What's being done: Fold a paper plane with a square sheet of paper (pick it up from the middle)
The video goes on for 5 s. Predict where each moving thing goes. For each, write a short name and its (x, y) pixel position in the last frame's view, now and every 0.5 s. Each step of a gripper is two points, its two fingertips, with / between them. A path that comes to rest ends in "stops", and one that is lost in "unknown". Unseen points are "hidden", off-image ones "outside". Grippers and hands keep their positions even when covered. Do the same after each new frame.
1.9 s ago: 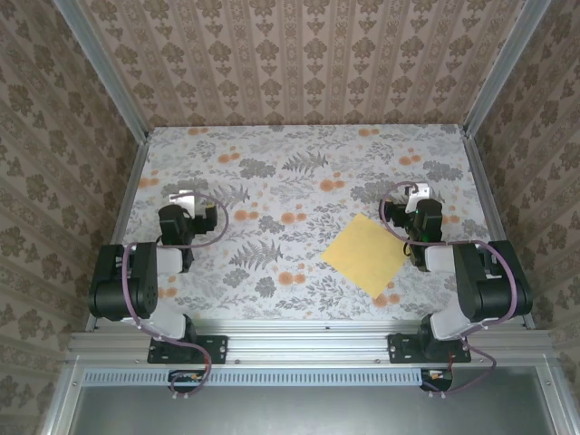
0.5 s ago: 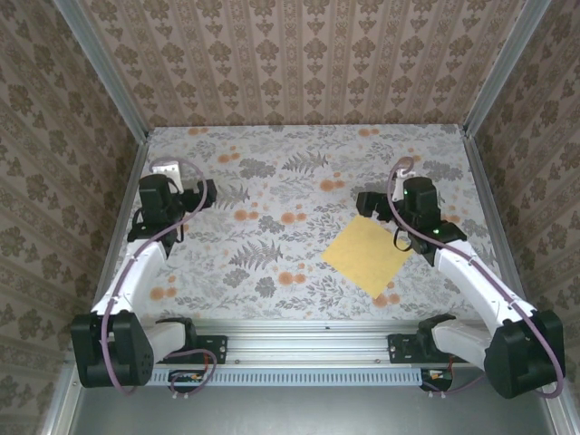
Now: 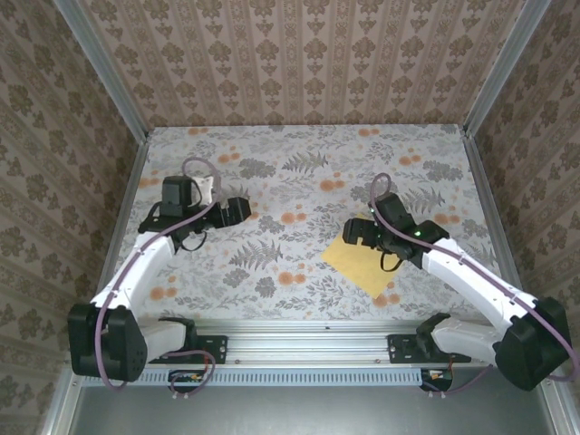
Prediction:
yellow square sheet of paper: (366, 256) (366, 256) (365, 254) (347, 247) (330, 241) (325, 241) (325, 241) (325, 241) (322, 241) (319, 240) (315, 241)
robot's left gripper: (226, 213)/(249, 208) (246, 222)/(265, 217) (246, 223)/(265, 219) (242, 229)/(263, 223) (233, 233)/(254, 227) stops
robot's right gripper: (350, 232)/(381, 238) (353, 243)/(383, 257) (346, 244)/(375, 257) (328, 241)/(358, 246) (306, 250)/(331, 238) (311, 238)/(340, 232) (313, 241)/(340, 236) (313, 241)/(339, 237) (311, 241)/(334, 236) (316, 239)/(326, 237) (303, 218)/(308, 218)

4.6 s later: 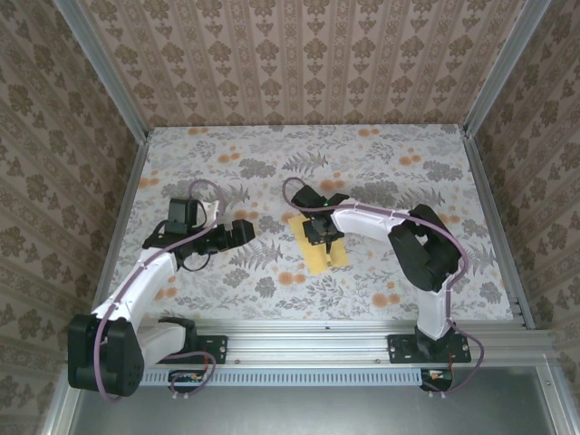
robot's left gripper: (233, 240)/(254, 233) (230, 234)/(251, 227) (246, 232)/(266, 225) (272, 234)/(290, 229) (291, 236)/(298, 235) (295, 238)/(300, 237) (297, 237)/(303, 236) (299, 236)/(305, 235) (296, 229)/(304, 228) (291, 224)/(299, 223) (289, 223)/(297, 222)
robot's right gripper: (317, 237)/(325, 235) (298, 214)/(303, 215) (302, 228)/(305, 230) (311, 239)/(315, 241) (312, 239)/(316, 241) (312, 238)/(319, 242) (318, 235)/(330, 237) (317, 233)/(328, 234) (322, 232)/(329, 234) stops

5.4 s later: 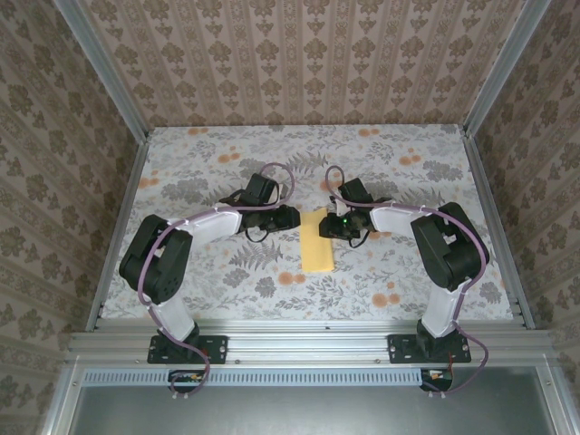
robot's left gripper: (289, 223)/(298, 222) (291, 223)/(299, 221) (298, 229)/(306, 227) (303, 233)/(307, 232) (305, 238)/(306, 237) stops

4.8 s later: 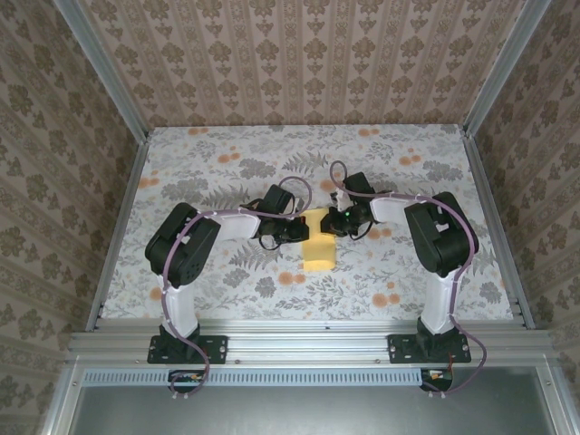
robot's right gripper: (321, 231)/(323, 232) (326, 229)/(328, 230) (317, 224)/(320, 224) (325, 220)/(327, 221) (328, 213)/(330, 214) (322, 215)/(324, 216) (330, 210)/(331, 211) (325, 218)/(327, 218) (320, 241)/(322, 242) (327, 250)/(329, 250) (316, 242)/(318, 243)

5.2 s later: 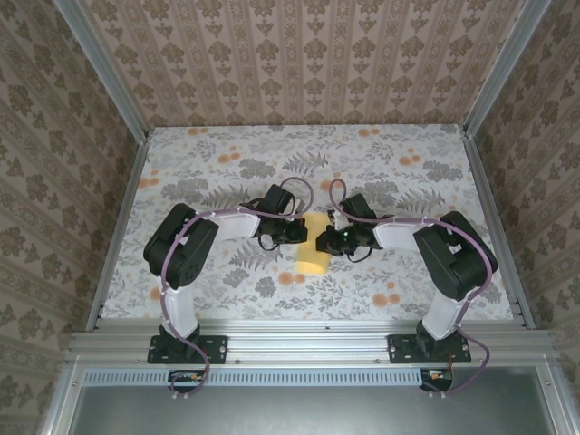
robot's right gripper: (315, 248)/(317, 249) (323, 262)/(325, 263) (328, 267)/(330, 267) (316, 267)/(318, 268) (325, 280)/(327, 281) (332, 256)/(336, 257) (326, 237)/(333, 240) (323, 231)/(332, 235) (320, 231)/(330, 235) (313, 234)/(322, 238) (312, 232)/(316, 234)

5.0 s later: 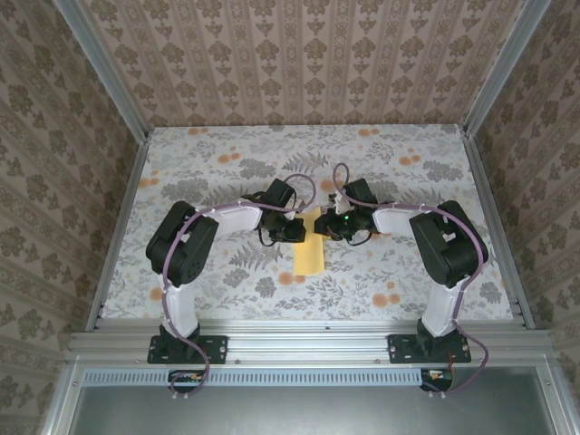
yellow square sheet of paper: (309, 242) (306, 228) (304, 211) (304, 199) (303, 198) (302, 203) (301, 217) (304, 227) (310, 233) (313, 233) (315, 233)
robot's left gripper: (300, 240)/(302, 240) (287, 222)/(297, 222) (277, 221)/(290, 218) (284, 220)/(294, 214) (287, 218)/(290, 216) (287, 223)/(287, 223) (287, 232)/(288, 232) (291, 243)/(292, 243) (296, 246)/(297, 245) (298, 249)/(300, 248) (300, 250)/(302, 249)
robot's right gripper: (312, 232)/(316, 234) (312, 225)/(312, 226) (312, 200)/(312, 201) (311, 189)/(311, 190) (312, 187)/(312, 188) (310, 192)/(310, 193) (308, 208)/(308, 208) (310, 218)/(311, 218) (317, 224)/(322, 228) (330, 220)/(340, 223) (328, 225)/(332, 226)

